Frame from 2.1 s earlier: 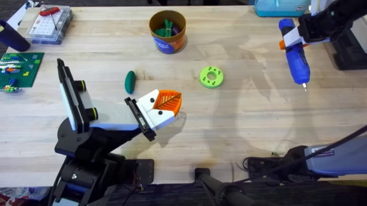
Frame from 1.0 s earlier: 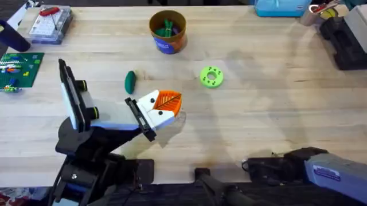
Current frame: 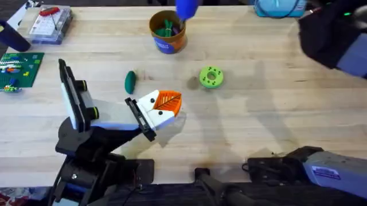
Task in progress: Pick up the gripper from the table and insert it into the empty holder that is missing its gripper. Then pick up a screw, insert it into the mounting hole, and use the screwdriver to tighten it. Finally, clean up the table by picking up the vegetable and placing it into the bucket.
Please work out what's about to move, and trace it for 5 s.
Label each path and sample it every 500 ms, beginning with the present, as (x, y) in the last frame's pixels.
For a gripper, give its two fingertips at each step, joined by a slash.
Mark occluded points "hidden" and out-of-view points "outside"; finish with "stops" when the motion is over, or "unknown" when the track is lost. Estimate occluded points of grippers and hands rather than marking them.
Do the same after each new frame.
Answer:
blue electric screwdriver: (187, 1) (172, 9) (155, 16) (137, 13) (134, 24) (135, 36) (132, 38) (133, 40) (134, 42) (134, 47) (134, 48)
right gripper: outside outside (149, 1)/(150, 0) outside (111, 16)/(116, 1) (120, 35)/(122, 13) (118, 41)/(120, 20) (119, 43)/(121, 22) (120, 46)/(123, 25) (124, 56)/(125, 33) (124, 58)/(125, 34)

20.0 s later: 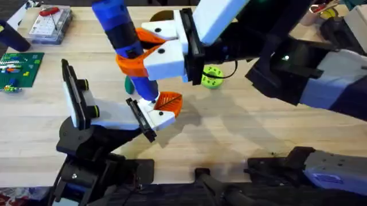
blue electric screwdriver: (127, 49) (130, 48) (129, 48) (126, 49) (126, 49) (125, 47) (124, 44) (125, 42) (124, 34) (121, 38) (120, 41)
right gripper: (116, 61)/(119, 38) (118, 58)/(121, 36) (118, 57)/(121, 36) (115, 61)/(118, 38) (115, 60)/(117, 38) (114, 58)/(116, 35) (113, 55)/(116, 32) (113, 53)/(117, 29) (109, 45)/(113, 19) (107, 50)/(111, 25) (108, 54)/(111, 28)

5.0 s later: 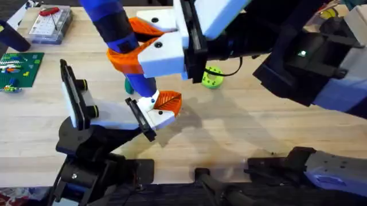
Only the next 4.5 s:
blue electric screwdriver: (120, 41) (121, 42) (124, 48) (125, 50) (125, 50) (124, 47) (124, 40) (155, 35) (205, 34) (255, 33)
right gripper: (108, 54)/(111, 28) (109, 55)/(112, 29) (113, 59)/(116, 35) (113, 61)/(116, 39) (114, 60)/(116, 39) (113, 58)/(116, 36) (111, 50)/(115, 27) (141, 43)/(146, 23) (191, 39)/(199, 24) (241, 34)/(251, 24)

